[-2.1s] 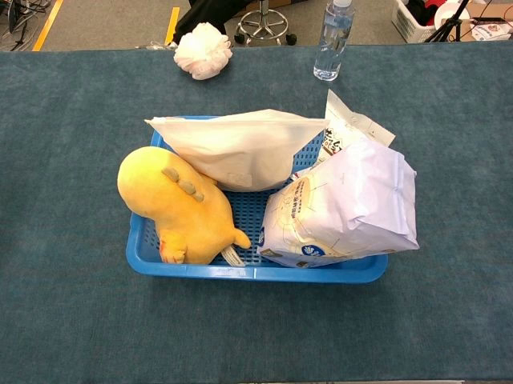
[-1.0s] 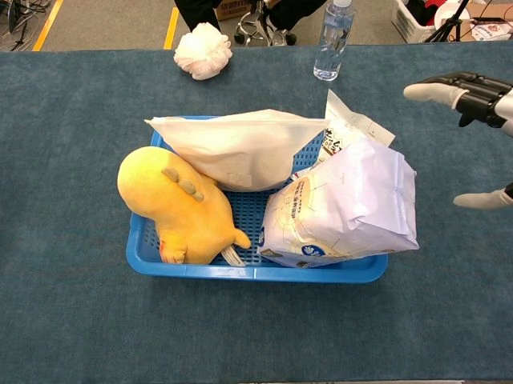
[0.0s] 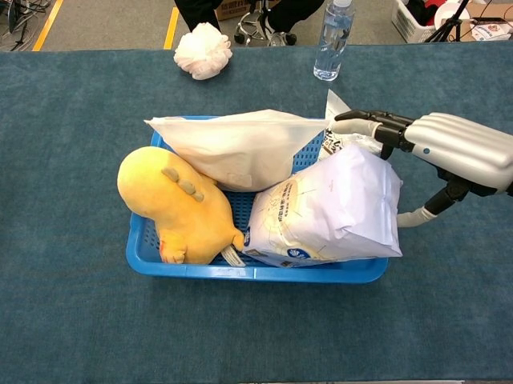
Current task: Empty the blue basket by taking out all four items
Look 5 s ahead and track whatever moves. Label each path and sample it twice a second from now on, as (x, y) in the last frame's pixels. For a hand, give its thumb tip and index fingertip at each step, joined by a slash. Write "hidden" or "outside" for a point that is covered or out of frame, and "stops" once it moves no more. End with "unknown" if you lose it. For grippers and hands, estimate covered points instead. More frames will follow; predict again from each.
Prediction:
lavender tissue pack: (325, 209) (322, 207) (324, 199) (336, 175) (357, 136) (451, 80) (497, 144) (446, 184) (434, 158) stops
right robot hand: (390, 222)/(332, 127) (386, 216)/(343, 132) (383, 191)/(362, 138) (392, 143)/(378, 106) (414, 86)/(397, 48) outside outside outside outside (464, 140)/(421, 52) (427, 151)/(372, 84)

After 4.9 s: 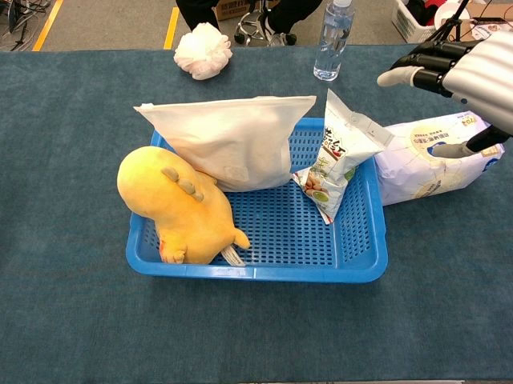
white and green snack bag: (339, 157) (339, 157) (339, 157) (339, 157) (338, 161) (337, 166) (338, 166) (333, 163) (340, 140) (400, 95) (456, 117)
right robot hand: (433, 151)/(379, 81) (406, 148)/(344, 94) (387, 151)/(324, 102) (382, 156)/(321, 108) (378, 158)/(327, 119) (376, 157)/(347, 130) (374, 153)/(367, 134) (371, 145)/(374, 134) (385, 120)/(385, 112) (467, 80)/(467, 72) outside

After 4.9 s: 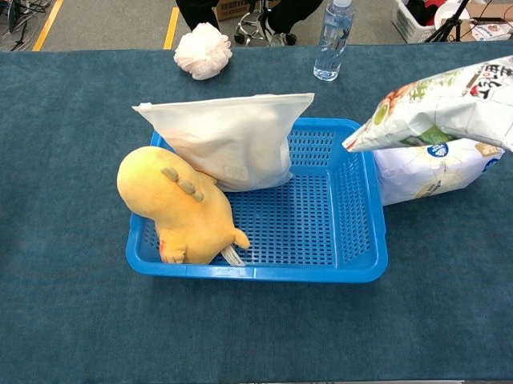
white and green snack bag: (453, 108) (476, 176) (488, 220) (489, 232) stops
left robot hand: outside outside outside (6, 145)/(2, 82) (45, 128)/(48, 52) (90, 128)/(106, 48) (130, 142)/(158, 67) (153, 143)/(181, 72) (172, 144)/(196, 74) (187, 142)/(210, 76) (195, 133)/(209, 75)

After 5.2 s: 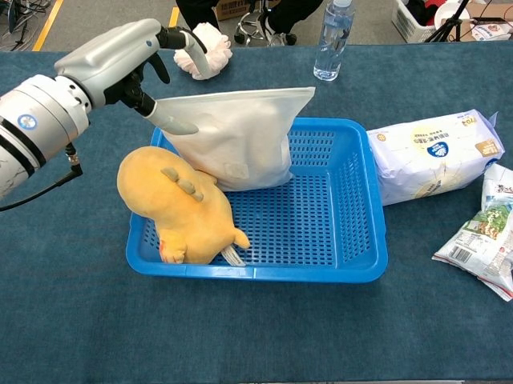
frosted white zip bag: (230, 138) (228, 128) (227, 122) (213, 96) (163, 58) (85, 50) (43, 86) (22, 118) (35, 177) (54, 234) (54, 234)
left robot hand: (196, 130)/(207, 74) (190, 98)/(195, 74) (188, 83)/(193, 69) (169, 54)/(173, 38) outside outside outside (10, 79)/(0, 44) (38, 128)/(48, 71) (81, 191)/(117, 102) (116, 211)/(164, 110)

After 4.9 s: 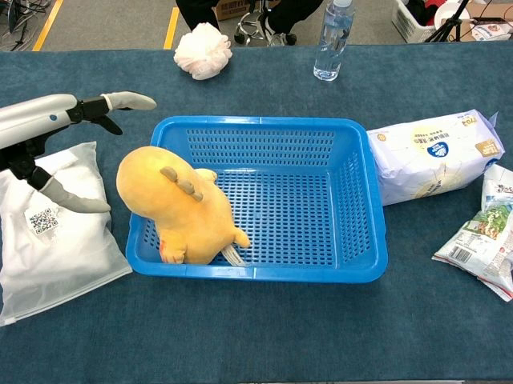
yellow plush dinosaur: (179, 206) (179, 206) (179, 206) (176, 210) (172, 209) (158, 210) (153, 194) (140, 132) (72, 72) (0, 126) (35, 114)
left robot hand: (109, 208)/(155, 106) (145, 221)/(199, 126) (155, 222)/(210, 142) (163, 221)/(202, 161) (163, 219)/(186, 175) (159, 221)/(168, 176) (159, 210)/(169, 160) (151, 154)/(159, 102) (96, 94)/(92, 44) (25, 138)/(33, 86) (38, 128)/(38, 23)

